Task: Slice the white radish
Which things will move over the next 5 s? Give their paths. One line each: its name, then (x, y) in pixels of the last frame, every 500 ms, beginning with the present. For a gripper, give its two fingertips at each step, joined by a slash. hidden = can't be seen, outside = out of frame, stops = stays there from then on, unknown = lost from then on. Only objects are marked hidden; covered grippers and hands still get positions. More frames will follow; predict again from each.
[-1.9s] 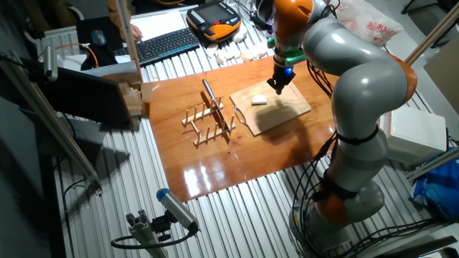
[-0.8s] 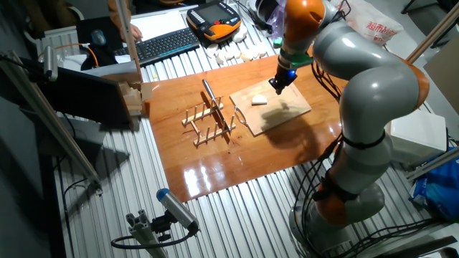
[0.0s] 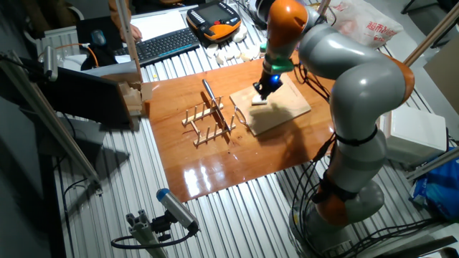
gripper: (263, 98)/(264, 98) (253, 104)/(253, 104) (252, 104)/(252, 104) (252, 104)/(252, 104) (238, 96)/(238, 96) (223, 99)/(225, 99) (211, 107)/(217, 105) (214, 107)/(220, 104) (215, 109)/(220, 106) (215, 113)/(220, 111) (216, 112)/(218, 111)

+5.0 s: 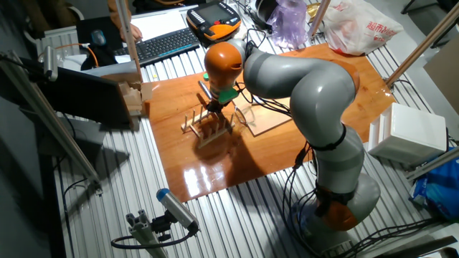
steel kitchen knife: (216, 108) (218, 102) (229, 98) (236, 89) (243, 89) (248, 90) (247, 91) (247, 90) (255, 82) (261, 79) (260, 84)
gripper: (217, 112)/(218, 111) (218, 105)/(218, 105) (226, 97)/(227, 97) (236, 89)/(236, 89) (241, 88)/(242, 88) (248, 91)/(248, 91) (245, 91)/(246, 91) (245, 91)/(246, 91) (251, 84)/(252, 83) (260, 79)/(260, 79) (254, 87)/(254, 87)

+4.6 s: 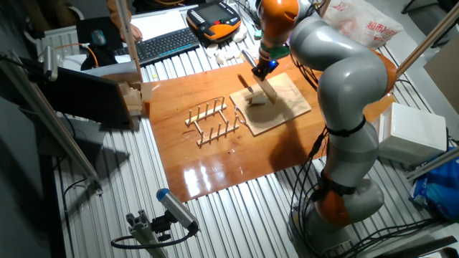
steel kitchen knife: (262, 79) (259, 85) (257, 91) (256, 93) (255, 94) (255, 96) (254, 97) (252, 96) stops
gripper: (260, 80)/(260, 80) (254, 88)/(254, 88) (254, 92)/(254, 91) (254, 95)/(254, 95) (253, 95)/(253, 95) (252, 97)/(252, 96) (251, 97)/(252, 97) (250, 98)/(250, 98) (250, 95)/(250, 95) (249, 93)/(250, 93) (253, 91)/(253, 91)

